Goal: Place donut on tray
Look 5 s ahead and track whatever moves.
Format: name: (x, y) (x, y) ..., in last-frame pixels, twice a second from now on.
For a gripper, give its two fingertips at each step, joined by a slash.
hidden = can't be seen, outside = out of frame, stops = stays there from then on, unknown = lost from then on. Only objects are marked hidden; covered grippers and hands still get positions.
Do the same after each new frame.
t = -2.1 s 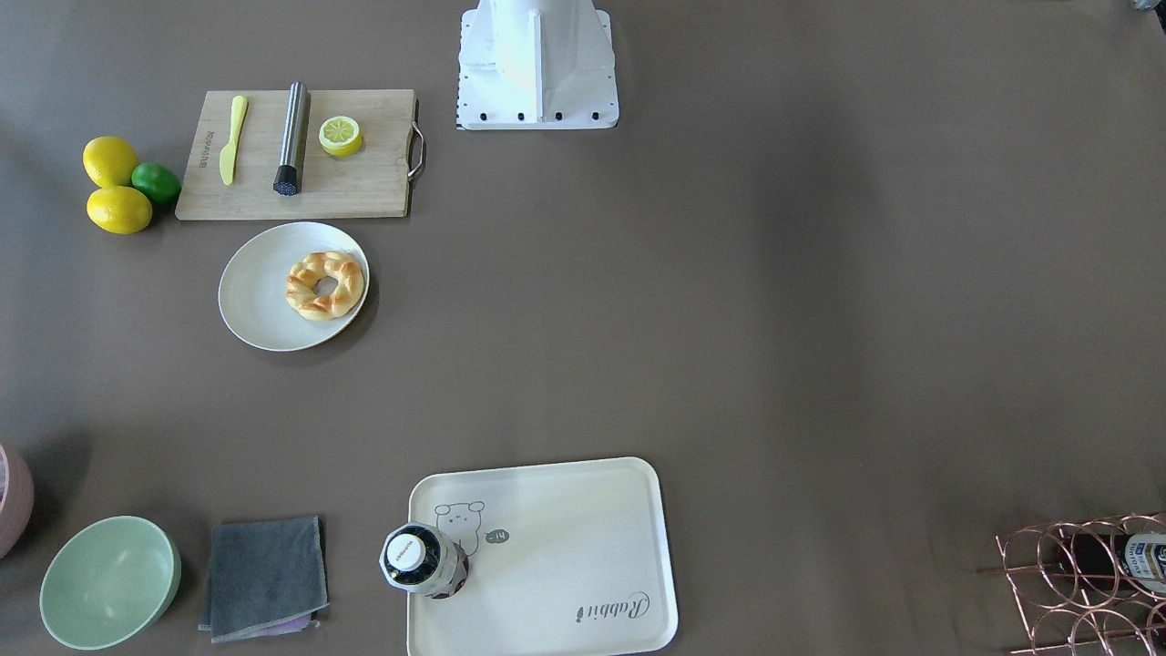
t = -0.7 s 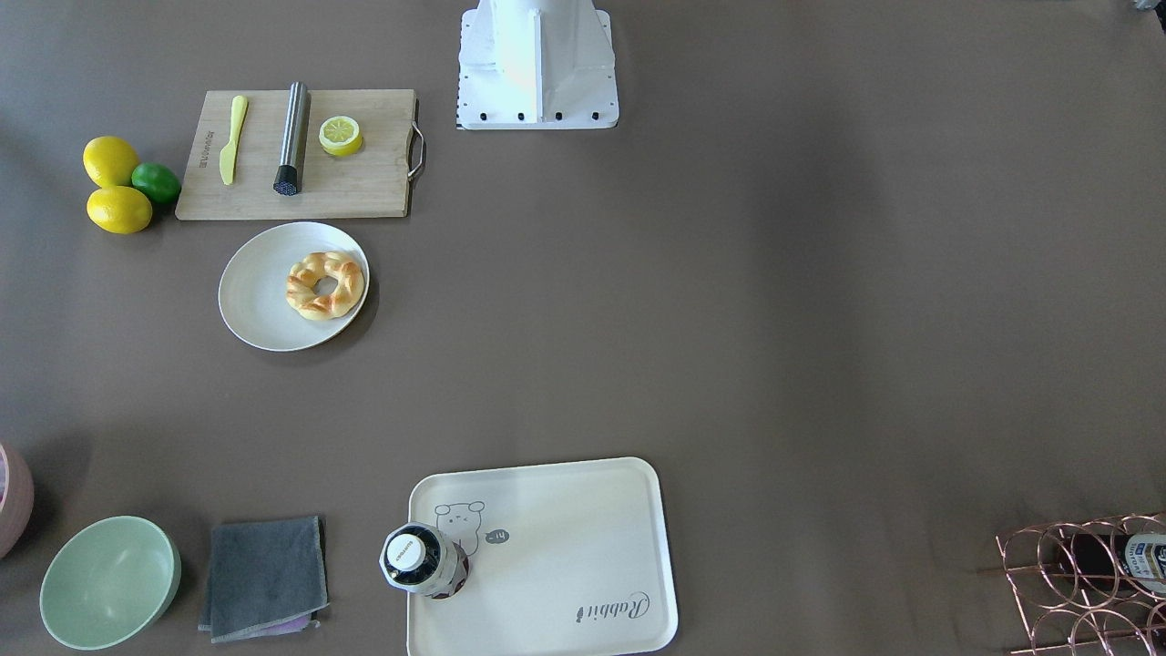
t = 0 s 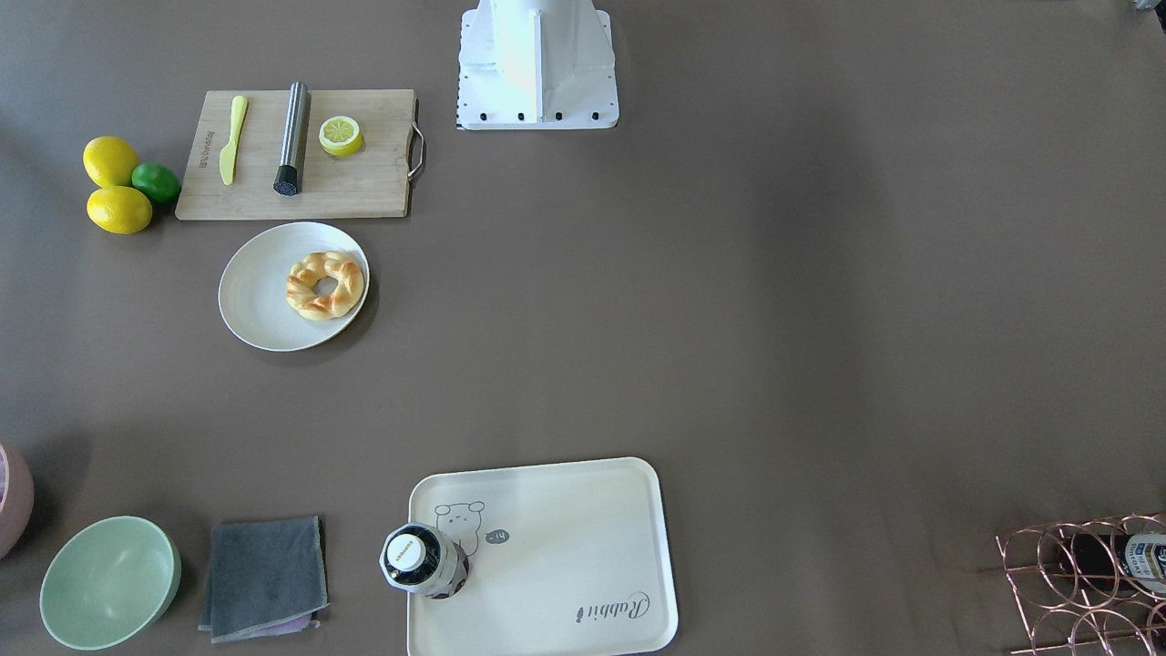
white round plate: (293, 286) (293, 286) (293, 286) (293, 286) (293, 286) (293, 286) (293, 286) (294, 285) (300, 276) (315, 264) (410, 264)
golden twisted donut: (324, 286) (324, 286) (324, 286) (324, 286) (324, 286) (324, 286) (324, 286) (324, 285) (327, 275) (344, 263) (437, 263)
robot's right gripper: outside outside (104, 274)/(34, 287) (218, 294)/(156, 305) (261, 287)/(202, 298) (256, 283)/(211, 292) (239, 284)/(218, 289) (239, 286)/(223, 288) (243, 281)/(241, 282) (260, 266)/(258, 267) (368, 274)/(365, 274)

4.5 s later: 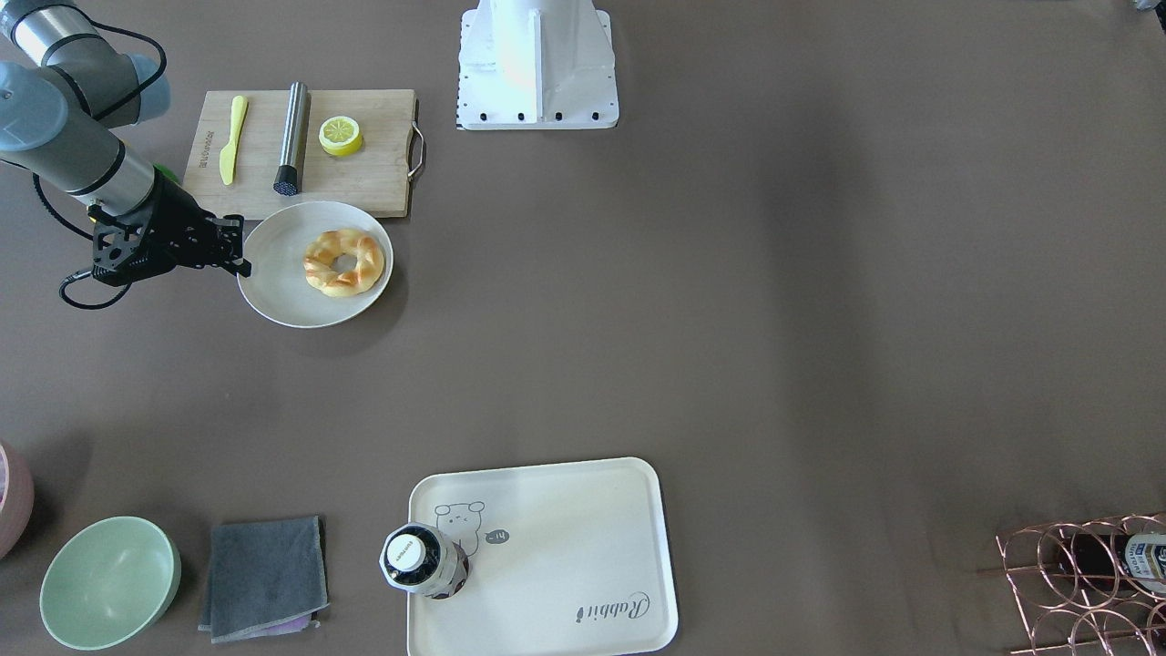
white round plate: (315, 264) (413, 264) (511, 264) (559, 252) (582, 244) (592, 239) (593, 237) (594, 235) (591, 236) (588, 237) (589, 253)
golden twisted donut: (344, 262) (440, 263) (536, 264) (584, 252) (607, 244) (615, 239) (617, 237) (617, 235) (611, 236) (604, 237) (603, 253)
robot's left gripper: outside outside (1143, 268)/(1077, 249) (910, 278)/(852, 256) (731, 270)/(672, 250) (698, 267)/(649, 251) (682, 265)/(655, 256) (677, 263)/(655, 256) (666, 260)/(662, 259) stops
robot's right gripper: (262, 266)/(260, 267) (373, 274)/(371, 274) (458, 267)/(456, 267) (492, 254)/(490, 255) (509, 247)/(507, 247) (516, 243)/(513, 243) (517, 241)/(514, 241) (518, 240)/(515, 241) (517, 240)/(515, 241) (523, 240)/(510, 243) (512, 229)/(452, 241)

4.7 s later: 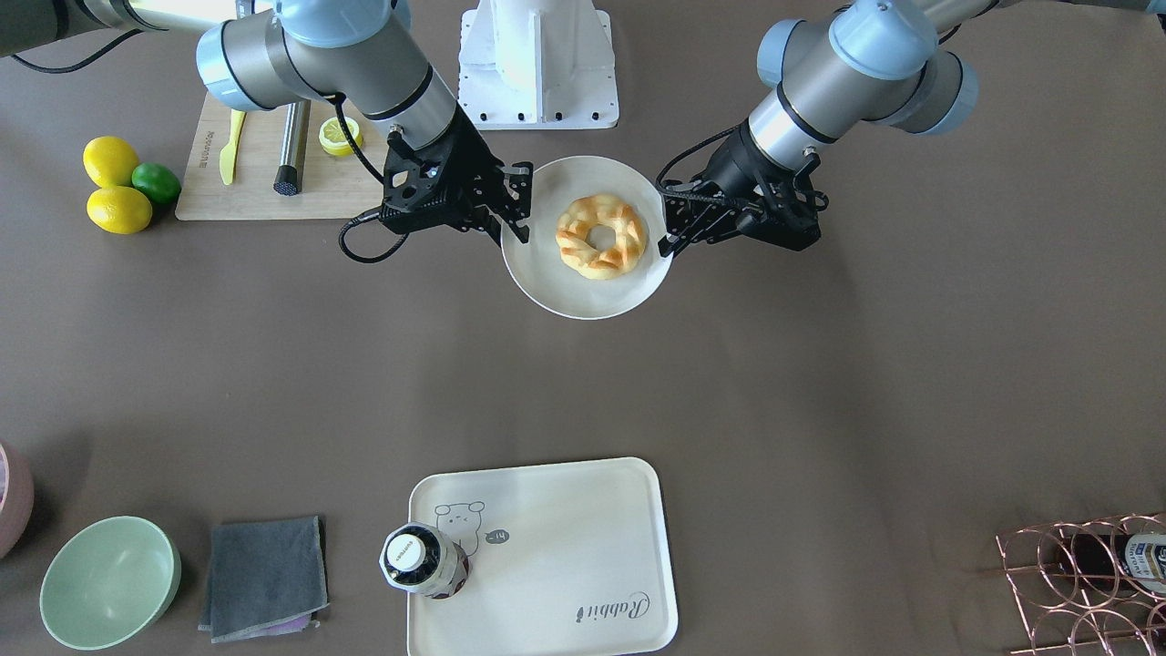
white round plate: (587, 237) (590, 260) (594, 283) (598, 311) (609, 393) (619, 475) (616, 529) (597, 542) (587, 548) (577, 554) (574, 556)
golden twisted donut: (601, 237) (604, 260) (606, 283) (609, 311) (620, 390) (631, 470) (629, 521) (609, 535) (599, 542) (588, 550) (585, 552)
robot's left gripper: (661, 259)/(659, 258) (663, 265)/(660, 265) (660, 291)/(657, 290) (675, 340)/(673, 340) (691, 401)/(688, 401) (717, 473)/(714, 474) (684, 509)/(681, 510) (665, 522)/(662, 524) (654, 524)/(651, 526) (659, 516)/(626, 529) (770, 507)/(705, 520)
robot's right gripper: (524, 239)/(499, 245) (498, 225)/(430, 237) (389, 226)/(325, 234) (250, 256)/(188, 260) (70, 259)/(1, 262) outside outside outside outside outside outside

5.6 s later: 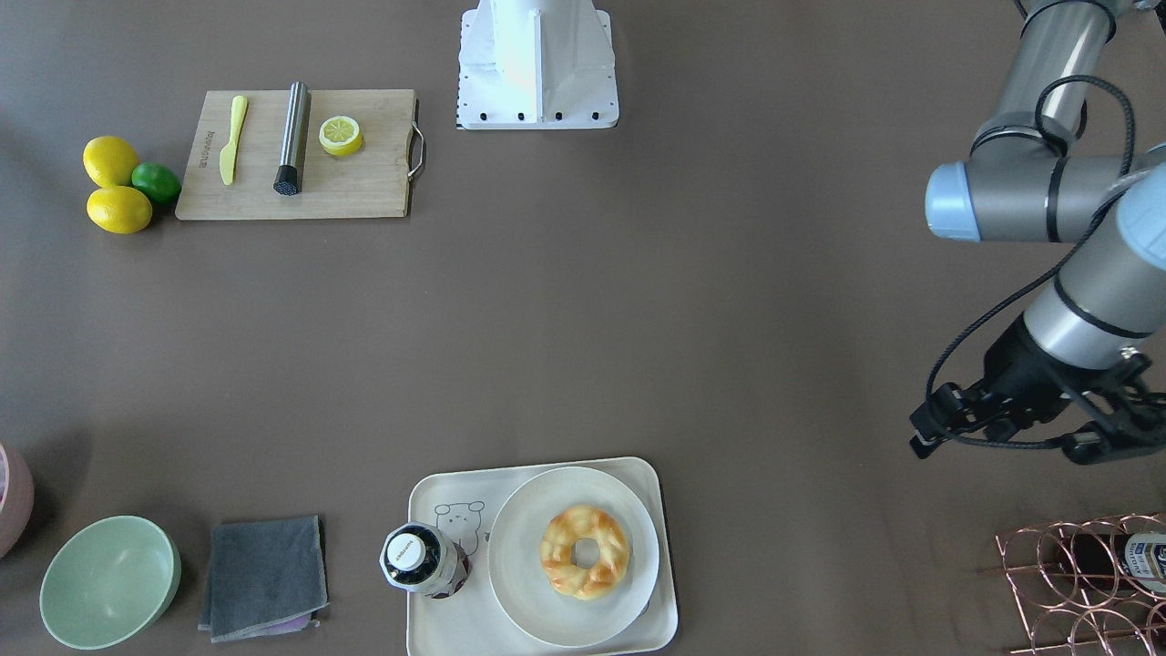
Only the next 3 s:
robot's left gripper: (1002, 443)/(931, 452) outside/(1135, 403) outside outside outside outside outside

